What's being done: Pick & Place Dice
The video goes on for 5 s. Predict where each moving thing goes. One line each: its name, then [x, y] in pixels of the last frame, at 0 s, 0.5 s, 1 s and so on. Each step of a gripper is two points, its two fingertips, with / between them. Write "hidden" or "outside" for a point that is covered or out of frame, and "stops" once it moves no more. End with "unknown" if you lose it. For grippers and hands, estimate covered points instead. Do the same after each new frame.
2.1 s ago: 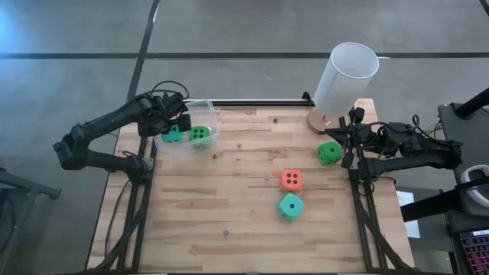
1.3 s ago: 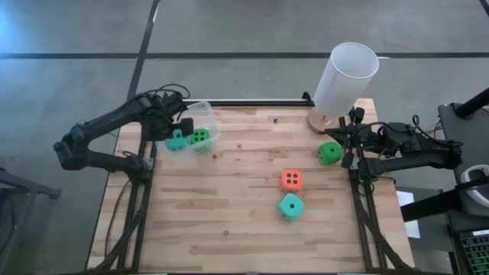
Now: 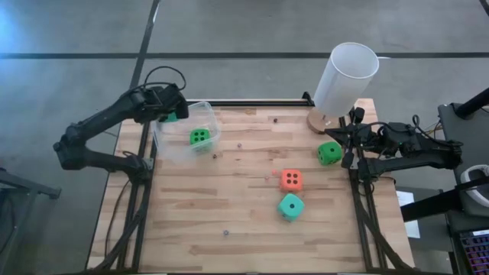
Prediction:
teal foam die: [168, 115] [169, 115] [169, 116] [170, 117] [175, 128] [180, 138] [181, 133] [182, 128] [185, 120] [184, 121] [180, 129]
robot's left gripper: [157, 114]/[177, 112] [161, 124]/[181, 123] [164, 127]/[184, 126] [160, 115]/[180, 113] [165, 131]/[185, 130] [171, 142]/[189, 140] [171, 131]/[190, 129] [173, 131]/[190, 129] [178, 122]/[196, 121] [177, 126]/[195, 122] [168, 132]/[187, 128]

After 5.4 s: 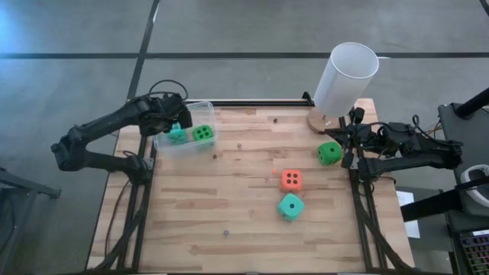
orange foam die: [291, 180] [291, 180] [291, 180] [291, 180] [291, 180] [291, 180] [291, 180] [291, 180] [291, 180] [284, 180] [269, 181]
robot's left gripper: [163, 129]/[183, 125] [164, 130]/[184, 126] [168, 130]/[187, 128] [169, 124]/[187, 125] [191, 141]/[204, 151] [196, 169]/[207, 184] [200, 172]/[212, 188] [197, 167]/[209, 184] stops
robot's right gripper: [324, 131]/[324, 131] [324, 131]/[324, 131] [324, 131]/[324, 131] [324, 131]/[324, 131] [324, 131]/[324, 131] [323, 136]/[323, 136] [307, 171]/[307, 171] [301, 178]/[301, 178] [306, 176]/[306, 176] [300, 180]/[300, 180] [278, 183]/[278, 183]

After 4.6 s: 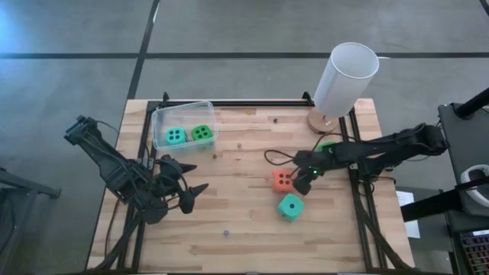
orange foam die: [283, 180] [266, 181] [250, 179] [237, 176] stops
robot's left gripper: [198, 166]/[209, 184] [198, 166]/[208, 183] [198, 165]/[209, 183] [198, 165]/[209, 183] [198, 165]/[209, 182] [205, 163]/[214, 184] [223, 164]/[230, 182] [231, 169]/[240, 185] [231, 162]/[242, 176] stops
robot's right gripper: [294, 180]/[294, 180] [275, 185]/[275, 185] [255, 187]/[255, 187] [245, 186]/[245, 186] [261, 180]/[261, 180] [279, 178]/[279, 178] [280, 181]/[280, 181] [284, 177]/[284, 177] [289, 173]/[289, 173] stops

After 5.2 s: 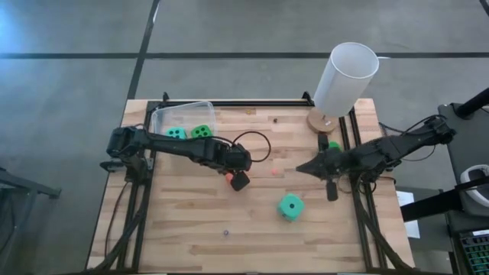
robot's right gripper: [297, 169]/[297, 169] [304, 167]/[304, 167] [305, 167]/[305, 167] [303, 168]/[303, 168] [298, 171]/[298, 171] [293, 175]/[293, 175] [305, 168]/[305, 168] [317, 167]/[317, 167] stops

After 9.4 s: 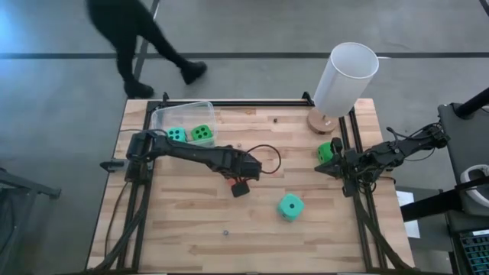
robot's left gripper: [232, 163]/[240, 182] [231, 164]/[239, 182] [234, 168]/[241, 187] [234, 167]/[240, 186] [234, 170]/[240, 189] [235, 171]/[240, 191] stops

